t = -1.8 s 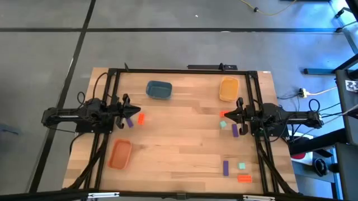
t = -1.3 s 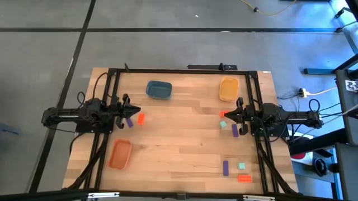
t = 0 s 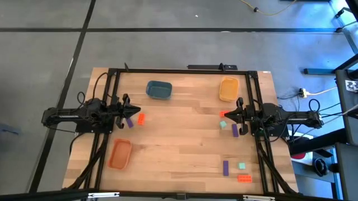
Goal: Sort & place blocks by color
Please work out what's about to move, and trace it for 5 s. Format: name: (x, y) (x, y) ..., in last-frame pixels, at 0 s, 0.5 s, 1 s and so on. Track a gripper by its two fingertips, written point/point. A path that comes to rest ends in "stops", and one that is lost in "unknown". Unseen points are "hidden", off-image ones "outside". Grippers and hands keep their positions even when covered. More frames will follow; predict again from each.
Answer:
robot's left gripper: (141, 109)/(141, 110) (141, 109)/(141, 110) (141, 109)/(141, 110) (136, 96)/(136, 97) (129, 85)/(129, 86) (120, 94)/(126, 96) (120, 103)/(128, 104) (121, 109)/(129, 109) (122, 111)/(129, 111) (122, 110)/(128, 110) (125, 110)/(129, 110)

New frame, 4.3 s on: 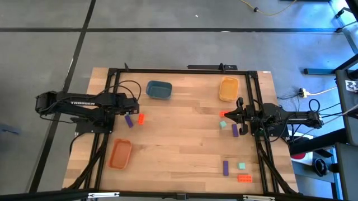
mint green block: hidden hidden (139, 84) (146, 84) (153, 92) (153, 93) (154, 95) (154, 95) (154, 94) (156, 91) (161, 89)
robot's left gripper: (122, 110)/(129, 110) (123, 110)/(127, 110) (132, 96)/(136, 97) (146, 84)/(149, 86) (151, 91)/(152, 93) (151, 93)/(152, 97) (152, 94)/(152, 98) (152, 94)/(153, 97) (152, 91)/(152, 95) (152, 91)/(151, 95) (158, 84)/(160, 88)
robot's right gripper: (224, 115)/(224, 115) (224, 115)/(224, 115) (224, 115)/(224, 115) (224, 115)/(224, 115) (224, 115)/(224, 115) (224, 115)/(224, 115) (224, 115)/(224, 115) (242, 104)/(241, 104) (247, 89)/(247, 88) (225, 97)/(225, 96) (222, 98)/(222, 97)

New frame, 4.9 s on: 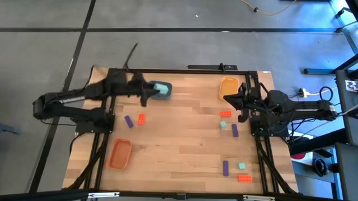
robot's left gripper: (159, 86)/(160, 90) (157, 85)/(160, 88) (154, 83)/(158, 85) (153, 86)/(158, 87) (153, 85)/(158, 87) (153, 84)/(159, 86) (157, 71)/(162, 74) (156, 94)/(156, 100) (152, 96)/(151, 103) stops
robot's right gripper: (223, 98)/(223, 97) (221, 99)/(221, 98) (221, 99)/(221, 98) (221, 99)/(221, 98) (221, 99)/(221, 98) (221, 99)/(221, 98) (222, 98)/(222, 97) (222, 98)/(222, 97) (220, 99)/(220, 98) (224, 120)/(229, 117) (222, 124)/(227, 122)

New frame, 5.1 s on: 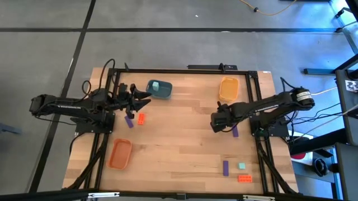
mint green cube: hidden hidden hidden hidden hidden (208, 119) (207, 119) (207, 120) (201, 117) (191, 108) (183, 100)
robot's left gripper: (151, 94)/(151, 100) (151, 94)/(151, 100) (151, 94)/(151, 99) (151, 94)/(151, 99) (151, 94)/(151, 99) (151, 93)/(151, 98) (151, 93)/(151, 98) (151, 93)/(151, 98) (153, 94)/(153, 99) (165, 92)/(166, 101) (180, 102)/(179, 111)
robot's right gripper: (222, 124)/(227, 122) (220, 125)/(229, 121) (219, 127)/(228, 123) (224, 125)/(228, 123) (223, 125)/(227, 123) (206, 122)/(209, 120) (205, 122)/(208, 120) (205, 122)/(208, 120) (202, 122)/(204, 120) (186, 109)/(187, 108) (181, 103)/(182, 101)

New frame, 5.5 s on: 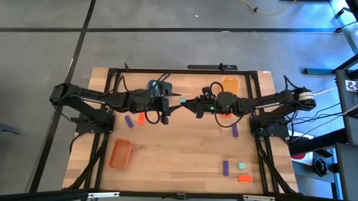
mint green cube: (183, 101) (182, 102) (182, 103) (182, 103) (166, 94) (158, 95) (158, 97) (162, 86) hidden hidden hidden
robot's left gripper: (181, 95)/(182, 104) (183, 97)/(184, 107) (184, 99)/(184, 108) (184, 100)/(184, 106) (166, 88)/(167, 94) (159, 96)/(159, 100) (159, 95)/(159, 99) (165, 81)/(168, 84) (164, 89)/(166, 91) stops
robot's right gripper: (181, 104)/(182, 103) (181, 105)/(181, 104) (181, 105)/(181, 104) (181, 106)/(182, 104) (199, 102)/(200, 97) (202, 105)/(203, 97) stops

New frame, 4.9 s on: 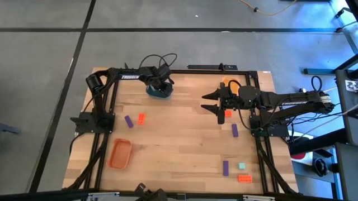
robot's left gripper: (161, 88)/(165, 90) (161, 87)/(165, 90) (165, 77)/(171, 81) (172, 73)/(175, 79) (160, 91)/(160, 100) (159, 90)/(159, 99) (159, 88)/(159, 97) stops
robot's right gripper: (201, 106)/(202, 97) (201, 106)/(202, 97) (201, 106)/(202, 97) (201, 105)/(202, 97) (201, 105)/(202, 97) (201, 105)/(202, 97) (214, 133)/(217, 130) (238, 161)/(246, 159) (239, 165)/(247, 164) (237, 166)/(245, 165) (238, 167)/(242, 166)

